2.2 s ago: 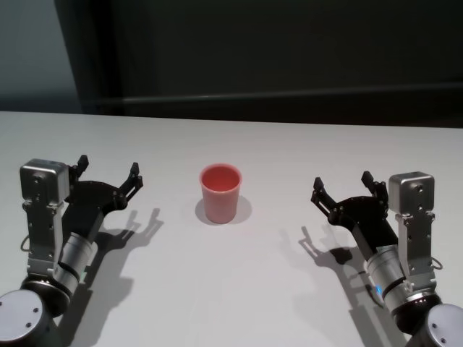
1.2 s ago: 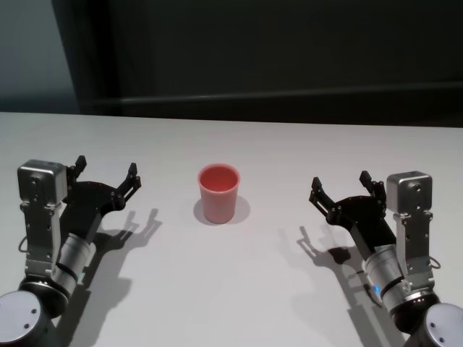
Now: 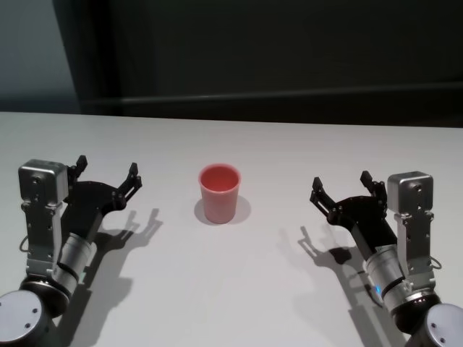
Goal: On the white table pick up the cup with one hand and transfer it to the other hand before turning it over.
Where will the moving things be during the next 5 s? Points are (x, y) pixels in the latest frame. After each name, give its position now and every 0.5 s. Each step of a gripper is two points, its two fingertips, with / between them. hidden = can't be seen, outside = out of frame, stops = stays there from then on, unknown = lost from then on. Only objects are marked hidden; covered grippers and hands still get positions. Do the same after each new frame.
robot's left gripper: (85, 159)/(132, 166) (84, 155)/(131, 164) (87, 142)/(133, 158) (108, 129)/(148, 159) (126, 123)/(160, 162) (138, 129)/(166, 171) (155, 142)/(172, 188) (171, 154)/(177, 203) (190, 158)/(184, 206) (210, 162)/(196, 208) (224, 168)/(206, 212)

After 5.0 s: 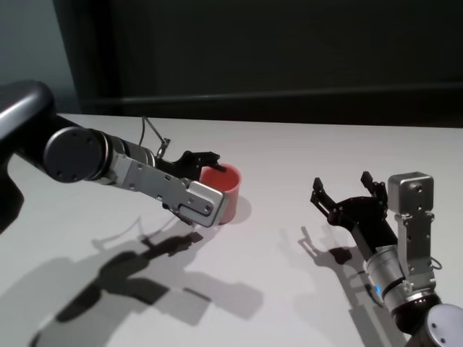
pink plastic cup: (220, 193) (220, 193) (220, 193) (220, 193) (220, 193) (220, 193) (223, 190) (225, 187) (225, 184) stops
robot's left gripper: (223, 168)/(205, 211) (232, 173)/(211, 214) (233, 176)/(209, 215) (232, 177)/(207, 214) (232, 176)/(206, 213) (231, 179)/(208, 211) (227, 184)/(212, 206) (222, 190)/(216, 199) (219, 192)/(217, 196) stops

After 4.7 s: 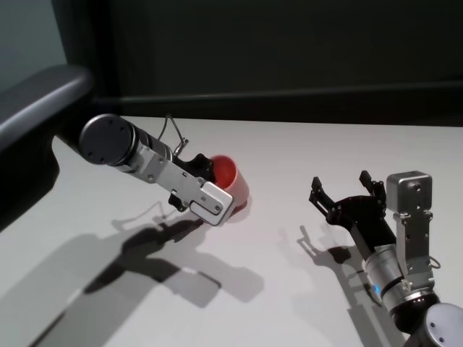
pink plastic cup: (224, 183) (228, 181) (229, 176) (231, 160) (233, 144) (224, 128) (212, 112) (212, 95) (225, 69) (238, 38) (259, 18)
robot's left gripper: (220, 192)/(218, 195) (221, 192)/(220, 194) (222, 187)/(220, 190) (225, 174)/(224, 177) (228, 158)/(228, 161) (223, 140)/(223, 143) (212, 123)/(213, 126) (214, 106)/(216, 109) (228, 78)/(230, 80) (245, 48)/(247, 51) (265, 30)/(267, 32)

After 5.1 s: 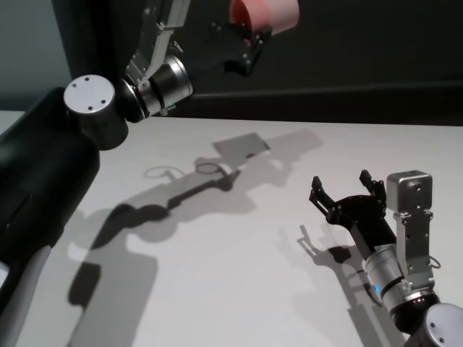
pink plastic cup: (264, 14) (275, 17) (274, 18) stops
robot's right gripper: (318, 178)/(363, 173) (318, 178)/(363, 173) (318, 178)/(363, 173) (318, 178)/(363, 173) (315, 167)/(360, 163) (319, 141)/(361, 141) (337, 112)/(364, 122) (346, 84)/(356, 103) (341, 61)/(340, 83) (328, 43)/(323, 66) (323, 33)/(315, 56)

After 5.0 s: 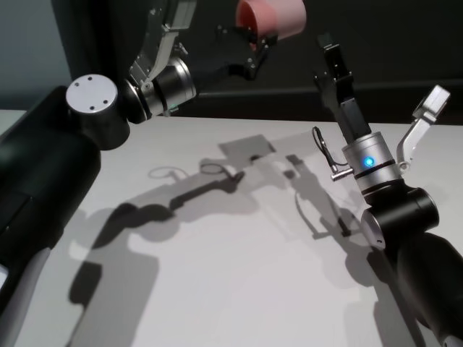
robot's right gripper: (323, 33)/(315, 56) (319, 25)/(310, 48) (311, 16)/(302, 39) (303, 6)/(294, 30) (300, 3)/(290, 27) (303, 6)/(291, 30) (300, 8)/(289, 32) (296, 6)/(286, 31) outside/(288, 25) outside/(288, 20) outside/(285, 18)

